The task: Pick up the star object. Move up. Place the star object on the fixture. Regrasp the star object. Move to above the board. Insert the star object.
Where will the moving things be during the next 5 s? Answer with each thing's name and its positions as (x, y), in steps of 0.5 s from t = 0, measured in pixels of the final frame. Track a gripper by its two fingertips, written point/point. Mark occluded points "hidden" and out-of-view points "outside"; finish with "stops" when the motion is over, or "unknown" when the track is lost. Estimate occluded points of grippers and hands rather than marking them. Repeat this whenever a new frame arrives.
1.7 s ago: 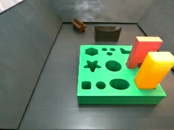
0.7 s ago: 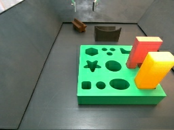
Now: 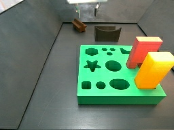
brown star peg: (79, 26) (79, 26) (79, 26) (79, 26) (79, 25) (79, 25) (79, 24) (80, 21) (80, 12) (80, 4) (80, 0)
gripper: (95, 17)/(81, 19) (91, 22)/(78, 24) (89, 26)/(76, 28) (87, 26)/(75, 29) (87, 27)/(75, 29) (83, 27)/(78, 28) (83, 26)/(78, 28) (83, 23)/(78, 24) (84, 15)/(78, 16) (84, 5)/(78, 6) outside

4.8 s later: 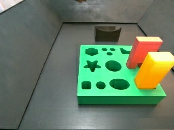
brown star peg: (80, 0) hidden hidden (106, 1) (109, 1) (110, 3) (109, 8) (109, 21) (108, 26) stops
gripper: outside outside outside outside (115, 3)/(107, 4) (115, 3)/(107, 4) (115, 8)/(106, 9) (113, 24)/(105, 24) (113, 29)/(105, 29) (117, 29)/(101, 29) (121, 18)/(103, 18)

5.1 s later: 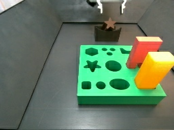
gripper: (121, 15)/(104, 15) (124, 3)/(105, 3) (125, 0)/outside (124, 1)/outside (123, 0)/outside outside outside outside (118, 6)/(100, 5) (116, 19)/(99, 19) (115, 26)/(99, 27)

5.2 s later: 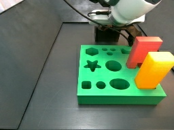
brown star peg: (108, 26) (108, 25) (110, 16) (112, 5) hidden hidden hidden hidden hidden (91, 1) (93, 10)
gripper: (115, 27)/(99, 27) (111, 26)/(104, 26) (114, 16)/(106, 16) (118, 2)/(110, 2) outside outside outside outside outside outside outside

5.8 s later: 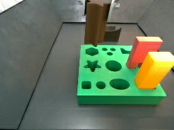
brown star peg: (96, 24) (95, 31) (94, 39) (95, 44) (95, 51) (94, 53) (95, 52) (96, 52) (94, 52) (93, 53) (93, 54)
gripper: (105, 19)/(90, 17) (103, 28)/(91, 25) (103, 36)/(91, 32) (104, 42)/(93, 37) (104, 49)/(94, 44) (103, 52)/(93, 46) (103, 51)/(92, 47) (104, 50)/(93, 46) (101, 50)/(90, 46) (100, 51)/(89, 47) (102, 52)/(91, 47)

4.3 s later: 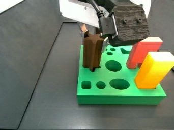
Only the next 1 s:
brown star peg: (92, 52) (93, 53) (94, 56)
gripper: (100, 50)/(89, 46) (101, 51)/(90, 47) (102, 54)/(91, 50)

